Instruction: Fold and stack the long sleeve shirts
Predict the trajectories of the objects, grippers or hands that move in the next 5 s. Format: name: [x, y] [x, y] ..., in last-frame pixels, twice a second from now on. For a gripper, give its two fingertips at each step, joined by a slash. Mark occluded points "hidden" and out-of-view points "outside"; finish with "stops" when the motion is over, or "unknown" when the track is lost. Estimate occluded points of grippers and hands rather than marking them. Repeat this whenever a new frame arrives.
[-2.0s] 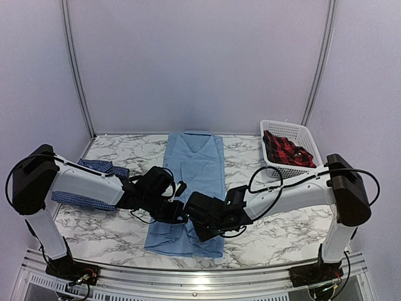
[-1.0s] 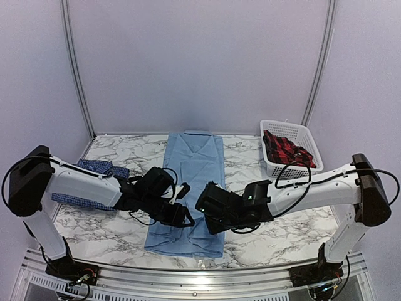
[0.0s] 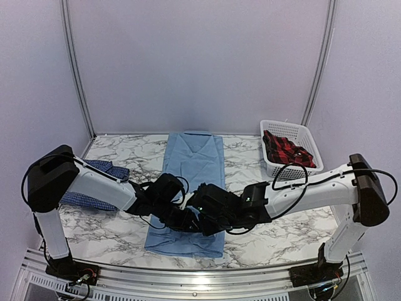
robot's left gripper: [197, 231]/[202, 231] [189, 212]/[193, 213] [169, 180]/[172, 179] [184, 157]/[186, 157] [182, 155]/[183, 154] [180, 161]/[183, 159] [180, 163]/[183, 161] [182, 162]/[183, 161] [179, 164]/[184, 160] [181, 164]/[186, 161] [184, 166]/[184, 165]
robot's right gripper: [205, 222]/[205, 222] [196, 231]/[211, 225] [211, 178]/[216, 179] [210, 141]/[217, 144] [211, 141]/[218, 144] [210, 138]/[211, 139] stops

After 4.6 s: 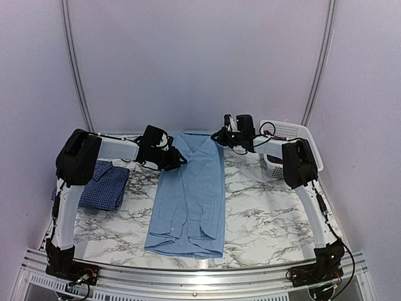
robot's left gripper: [181, 165]/[186, 162] [183, 166]/[183, 166] [180, 168]/[186, 165] [179, 150]/[184, 148] [176, 150]/[179, 148] [170, 151]/[173, 149] [165, 137]/[171, 134] [153, 190]/[160, 187] [147, 221]/[155, 219] [145, 224]/[153, 222] [146, 227]/[155, 226]
robot's right gripper: [213, 137]/[213, 137] [214, 137]/[214, 137] [218, 136]/[220, 137] [218, 128]/[221, 129] [204, 147]/[204, 147] [204, 141]/[207, 144] [201, 132]/[208, 136] [202, 193]/[211, 195] [208, 245]/[216, 245] [215, 238]/[225, 238] [222, 233]/[233, 235]

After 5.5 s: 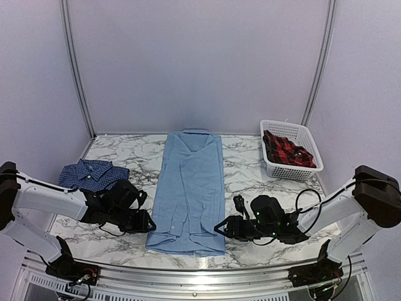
light blue long sleeve shirt: [190, 192] [190, 192] [190, 192] [190, 194] [190, 192] [191, 176] [192, 167] [195, 175] [197, 181] [197, 177] [197, 177]
robot's left gripper: [150, 228]/[155, 228] [153, 231]/[156, 230] [152, 233]/[159, 232] [156, 235]/[156, 235] [159, 224]/[159, 224] [163, 187]/[163, 187] [167, 184]/[167, 184] [168, 201]/[168, 201] [169, 192]/[169, 192] [159, 192]/[173, 188] [151, 188]/[168, 184]
robot's right gripper: [215, 228]/[224, 231] [216, 229]/[222, 231] [215, 231]/[222, 233] [215, 235]/[215, 235] [215, 226]/[215, 226] [216, 184]/[216, 184] [214, 179]/[214, 179] [222, 197]/[222, 197] [225, 193]/[225, 193] [222, 187]/[228, 190] [224, 183]/[236, 183]

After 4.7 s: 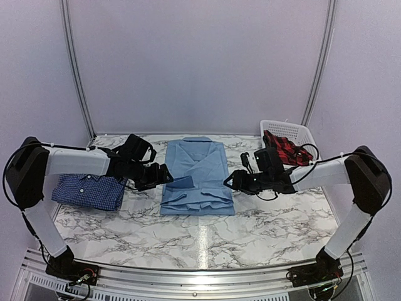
robot's left gripper: [156, 186]/[173, 180] [152, 201]/[164, 198] [157, 209]/[162, 208] [164, 204]/[164, 203] [167, 193]/[171, 192] [163, 193]/[170, 192] [170, 178]/[170, 178] [156, 171]/[169, 169] [174, 179]/[176, 178] [167, 206]/[168, 206] [172, 180]/[173, 180]
robot's right gripper: [224, 183]/[235, 186] [226, 194]/[237, 193] [227, 202]/[236, 200] [229, 200]/[230, 200] [224, 186]/[224, 186] [224, 183]/[224, 183] [226, 176]/[226, 176] [220, 163]/[230, 163] [215, 173]/[220, 172] [224, 177]/[229, 178] [216, 166]/[223, 167]

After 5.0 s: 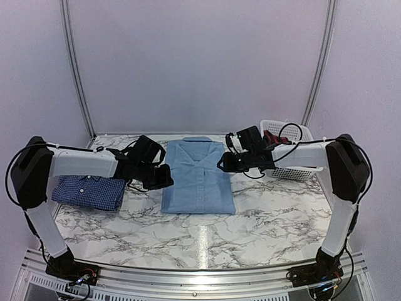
robot's left gripper: [171, 183]/[172, 183] [168, 176]/[169, 176] [166, 174]/[169, 173] [165, 177]/[168, 177] [169, 208]/[170, 208] [170, 209]/[171, 209] [170, 209]/[171, 209] [170, 209]/[171, 209] [167, 208]/[168, 208] [164, 207]/[165, 207] [156, 209]/[161, 209]
robot's right gripper: [217, 166]/[224, 166] [219, 188]/[225, 188] [210, 175]/[216, 175] [191, 174]/[197, 174] [190, 172]/[196, 172] [187, 206]/[192, 205] [209, 210]/[214, 210] [224, 213]/[229, 213] [212, 193]/[217, 194] [220, 207]/[225, 207] [230, 214]/[236, 214]

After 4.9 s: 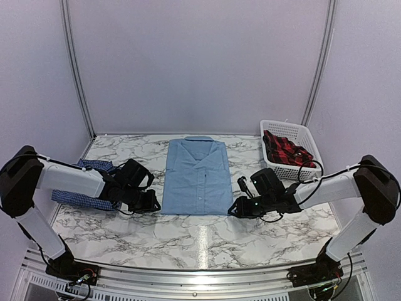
light blue long sleeve shirt: [197, 177] [197, 177] [197, 177] [197, 177] [197, 178] [194, 184] [195, 191] [196, 197] [196, 205] [188, 200] [185, 198]
robot's left gripper: [156, 209]/[160, 208] [156, 210]/[162, 209] [157, 212]/[163, 212] [162, 213]/[165, 212] [163, 211]/[163, 211] [157, 208]/[157, 208] [159, 158]/[159, 158] [167, 165]/[167, 165] [162, 192]/[162, 192] [159, 172]/[159, 172] [160, 175]/[160, 175]
robot's right gripper: [229, 211]/[235, 212] [231, 213]/[237, 214] [231, 213]/[236, 214] [232, 213]/[235, 213] [232, 213]/[232, 213] [235, 214]/[235, 214] [228, 158]/[228, 158] [220, 163]/[220, 163] [230, 188]/[230, 188] [230, 168]/[230, 168] [222, 180]/[226, 180]

